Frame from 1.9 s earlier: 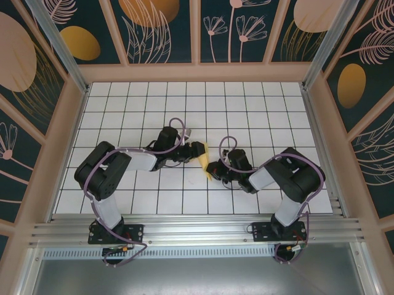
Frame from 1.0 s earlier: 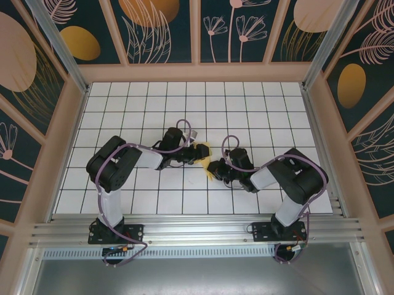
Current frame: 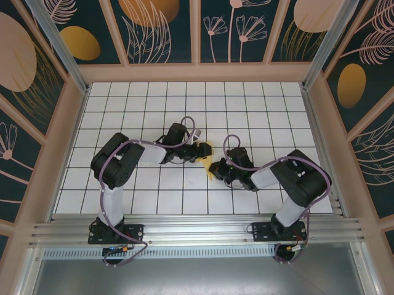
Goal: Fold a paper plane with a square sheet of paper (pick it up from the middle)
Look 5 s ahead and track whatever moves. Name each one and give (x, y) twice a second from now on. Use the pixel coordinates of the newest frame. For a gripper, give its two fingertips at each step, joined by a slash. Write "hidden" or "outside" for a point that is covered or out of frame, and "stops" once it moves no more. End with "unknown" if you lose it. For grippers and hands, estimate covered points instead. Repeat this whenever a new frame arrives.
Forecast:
robot's right gripper: (209, 169)/(209, 170) (210, 170)/(211, 172) (210, 172)/(210, 172) (211, 168)/(213, 169) (206, 168)/(206, 168) (210, 172)/(210, 173) (209, 171)/(209, 171) (208, 174)/(208, 174) (208, 175)/(209, 175) (209, 177)/(209, 178) (204, 166)/(204, 167)

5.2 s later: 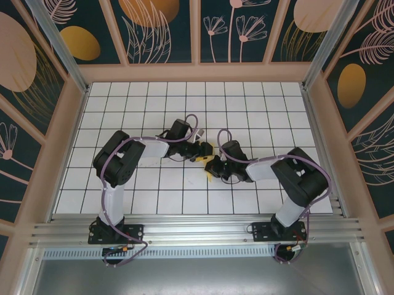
robot's left gripper: (207, 158)/(214, 155) (207, 158)/(214, 155) (204, 151)/(212, 150) (205, 157)/(211, 155) (206, 154)/(212, 152) (205, 154)/(211, 151) (204, 151)/(211, 148) (199, 141)/(206, 138) (197, 133)/(202, 131) (210, 149)/(212, 148) (208, 153)/(211, 152)

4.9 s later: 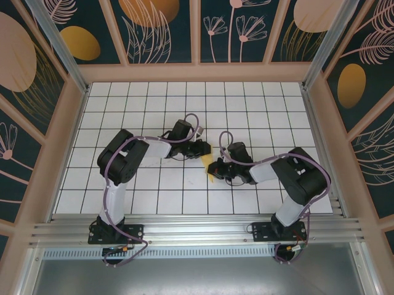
robot's left gripper: (208, 153)/(211, 152) (209, 153)/(211, 152) (209, 153)/(211, 152) (209, 153)/(212, 152) (209, 153)/(212, 152) (209, 153)/(212, 152) (209, 153)/(212, 152) (209, 153)/(212, 152) (208, 152)/(212, 151) (192, 140)/(205, 138) (192, 145)/(206, 146)
robot's right gripper: (207, 171)/(207, 171) (205, 165)/(205, 165) (205, 166)/(205, 167) (206, 173)/(206, 173) (209, 179)/(210, 179) (215, 182)/(215, 182) (216, 173)/(216, 173) (207, 171)/(207, 171) (217, 180)/(218, 181) (225, 167)/(229, 170) (224, 166)/(229, 169)

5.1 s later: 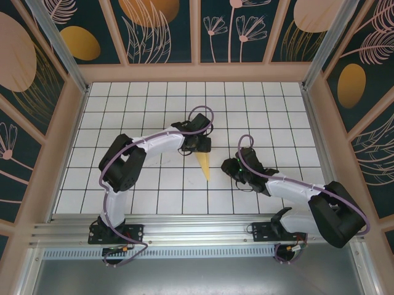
yellow folded paper: (202, 157) (201, 157) (200, 157) (200, 157) (200, 157) (200, 157) (199, 155) (205, 141) (207, 144) stops
robot's left gripper: (191, 146)/(205, 147) (190, 149)/(198, 150) (191, 151)/(191, 151) (188, 153)/(189, 153) (188, 152)/(189, 152) (189, 152)/(189, 152) (187, 150)/(193, 150) (169, 140)/(181, 139) (160, 141)/(173, 138) (162, 143)/(174, 139) (163, 143)/(175, 140)
robot's right gripper: (224, 165)/(229, 169) (221, 162)/(226, 166) (212, 156)/(217, 160) (202, 157)/(208, 160) (199, 158)/(205, 160) (200, 162)/(203, 163) (201, 161)/(201, 161) (206, 143)/(208, 143) (207, 149)/(210, 149) (204, 147)/(209, 147) (204, 150)/(210, 150)

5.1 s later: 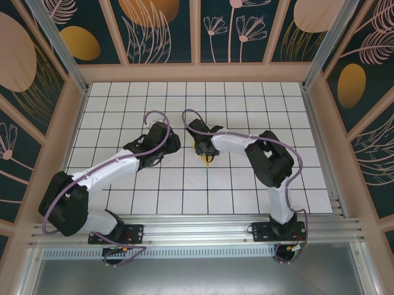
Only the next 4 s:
robot's left gripper: (163, 144)/(175, 140) (162, 143)/(174, 140) (152, 140)/(170, 135) (129, 134)/(152, 127) (106, 143)/(128, 133) (100, 139)/(121, 129) (99, 141)/(121, 135) stops
robot's right gripper: (204, 150)/(210, 150) (202, 136)/(212, 137) (230, 124)/(245, 128) (273, 135)/(291, 142) (269, 135)/(286, 139) stops

